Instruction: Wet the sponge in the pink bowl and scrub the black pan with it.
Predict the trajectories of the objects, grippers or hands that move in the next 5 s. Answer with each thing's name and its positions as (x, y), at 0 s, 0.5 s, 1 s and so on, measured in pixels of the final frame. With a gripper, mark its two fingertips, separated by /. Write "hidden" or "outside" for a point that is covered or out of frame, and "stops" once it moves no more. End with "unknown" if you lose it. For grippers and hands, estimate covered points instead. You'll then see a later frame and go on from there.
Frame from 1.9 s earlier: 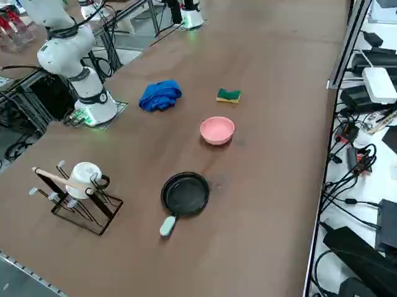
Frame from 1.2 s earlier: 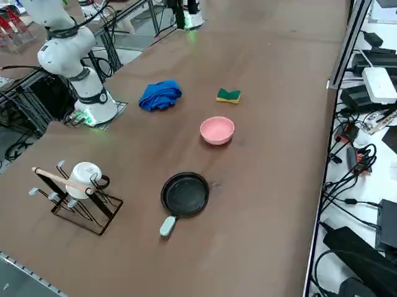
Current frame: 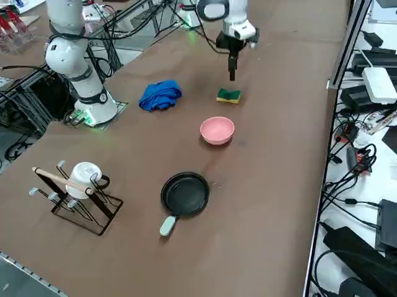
green and yellow sponge: (229, 96) (229, 96) (229, 96) (229, 96) (227, 100) (223, 108) (219, 117) (216, 126) (216, 130) (216, 132) (214, 125)
gripper: (232, 80)/(235, 69) (228, 94)/(231, 83) (228, 102)/(231, 92) (229, 100)/(230, 97) (229, 96)/(229, 95) (224, 109)/(225, 108) (218, 121)/(218, 120) (216, 130)/(216, 128) (216, 137)/(216, 136) stops

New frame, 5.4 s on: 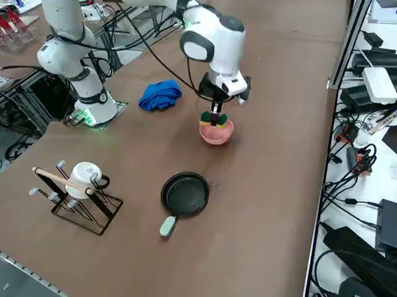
green and yellow sponge: (213, 119) (204, 141) (194, 164) (184, 186) (186, 196) (187, 201) (185, 191) (184, 186) (183, 194) (183, 202) (185, 204)
gripper: (214, 123)/(214, 122) (199, 136)/(200, 134) (193, 167)/(193, 165) (186, 187)/(186, 185) (182, 203)/(183, 201) (192, 203)/(192, 201) (192, 186)/(192, 184) (182, 187)/(182, 185) (171, 198)/(171, 196) (177, 208)/(177, 206) (190, 205)/(190, 203)

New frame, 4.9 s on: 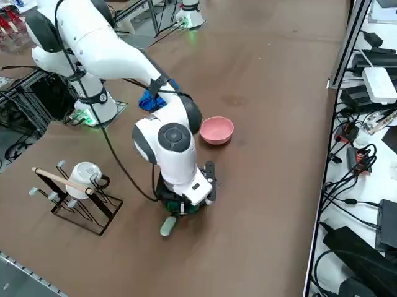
green and yellow sponge: (182, 207) (194, 193) (187, 196) (179, 199) (179, 201) (185, 202) (185, 191) (185, 181) (193, 160) (209, 129) (226, 97)
gripper: (186, 208)/(186, 206) (194, 194)/(194, 192) (181, 185)/(181, 183) (169, 192)/(170, 189) (173, 203)/(173, 201) (187, 203)/(187, 201) (195, 187)/(195, 185) (187, 175)/(187, 173) (182, 177)/(182, 175) (200, 144)/(200, 142) (226, 101)/(226, 99)

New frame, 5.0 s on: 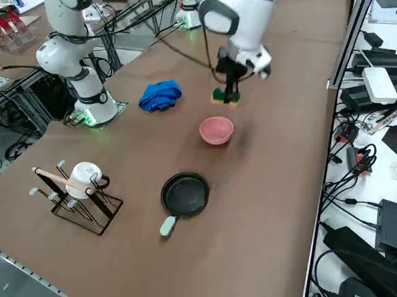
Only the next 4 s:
green and yellow sponge: (226, 97) (231, 94) (237, 92) (233, 94) (230, 96) stops
gripper: (226, 101)/(226, 99) (238, 84)/(239, 82) (238, 94)/(238, 93) (230, 98)/(231, 97) (228, 100)/(231, 94) (236, 89)/(240, 76) (231, 69)/(235, 56) (213, 48)/(220, 34) (187, 43)/(199, 29)

